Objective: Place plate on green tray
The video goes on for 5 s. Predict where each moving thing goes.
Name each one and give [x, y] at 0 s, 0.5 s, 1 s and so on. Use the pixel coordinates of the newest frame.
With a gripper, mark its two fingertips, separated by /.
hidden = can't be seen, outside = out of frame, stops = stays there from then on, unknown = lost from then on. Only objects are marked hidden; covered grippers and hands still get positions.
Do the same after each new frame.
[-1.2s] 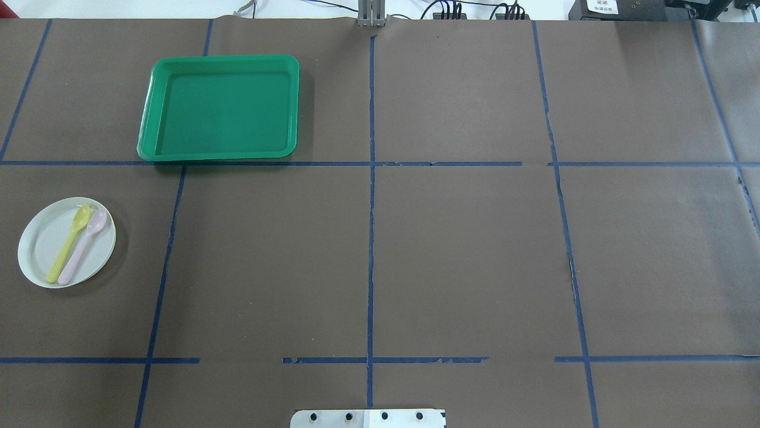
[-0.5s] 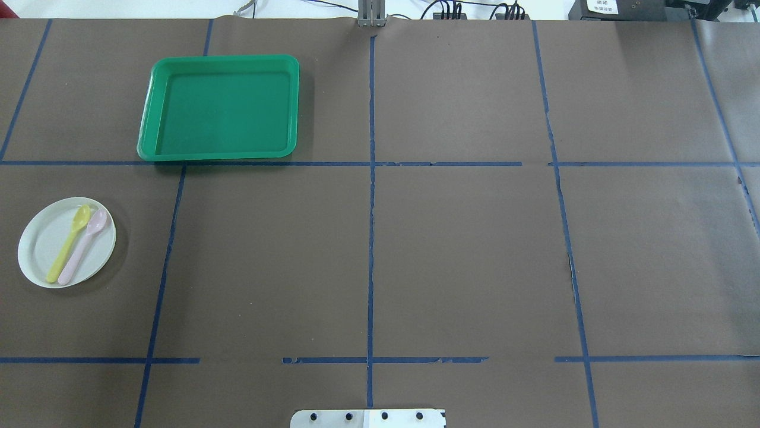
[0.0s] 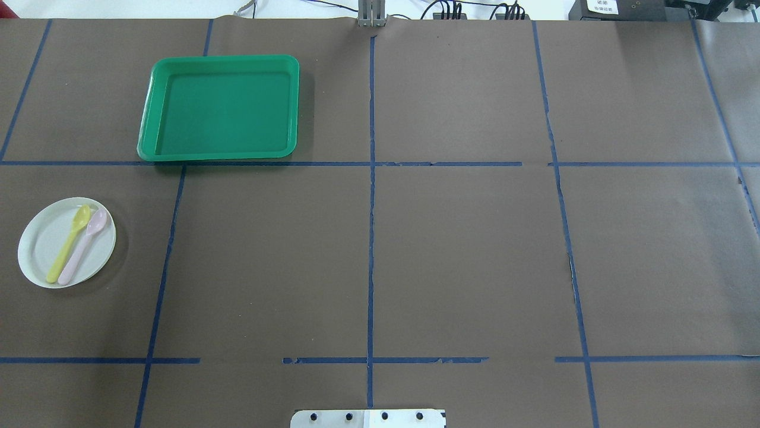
white plate: [66, 243] [66, 243] [66, 243] [66, 243] [66, 243] [69, 243] [75, 244] [86, 225] [109, 167] [131, 108] [179, 79]
yellow plastic spoon: [69, 243] [69, 243] [69, 243] [69, 243] [69, 243] [72, 243] [78, 244] [90, 226] [112, 168] [135, 110] [181, 78]
pink plastic spoon: [83, 245] [83, 245] [83, 245] [83, 245] [83, 245] [87, 246] [94, 247] [107, 229] [130, 169] [154, 110] [199, 79]
black robot gripper: outside outside [23, 237]/[4, 241] [33, 235]/[13, 240] [45, 237]/[25, 243] [48, 242]/[30, 246] [43, 244]/[32, 247] [47, 226]/[41, 229] [69, 170]/[64, 173] [91, 114]/[86, 118] [139, 84]/[135, 86]

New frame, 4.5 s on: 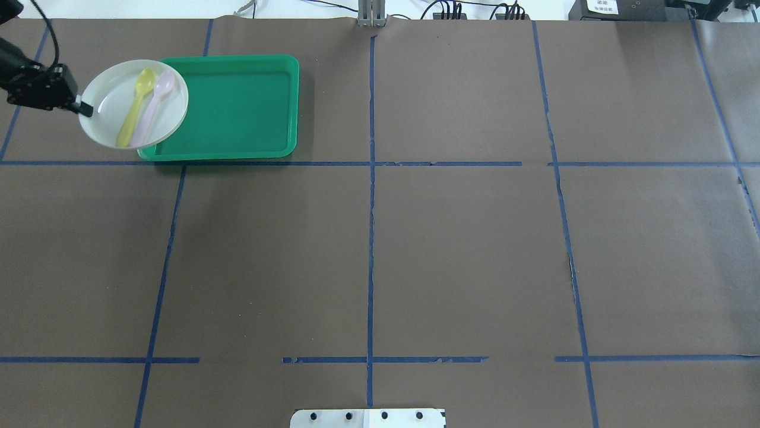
white plate: [133, 105] [182, 77] [206, 87] [222, 97] stops
yellow plastic spoon: [137, 106] [184, 76] [208, 86] [224, 97] stops
pink plastic spoon: [156, 106] [202, 77] [224, 87] [237, 96] stops
black robot gripper: [93, 111]/[88, 114] [143, 82]/[138, 84] [170, 94]/[164, 97] [189, 101]/[177, 108] [138, 99]/[126, 108] [71, 96]/[58, 104] [12, 93]/[0, 101] outside outside outside outside

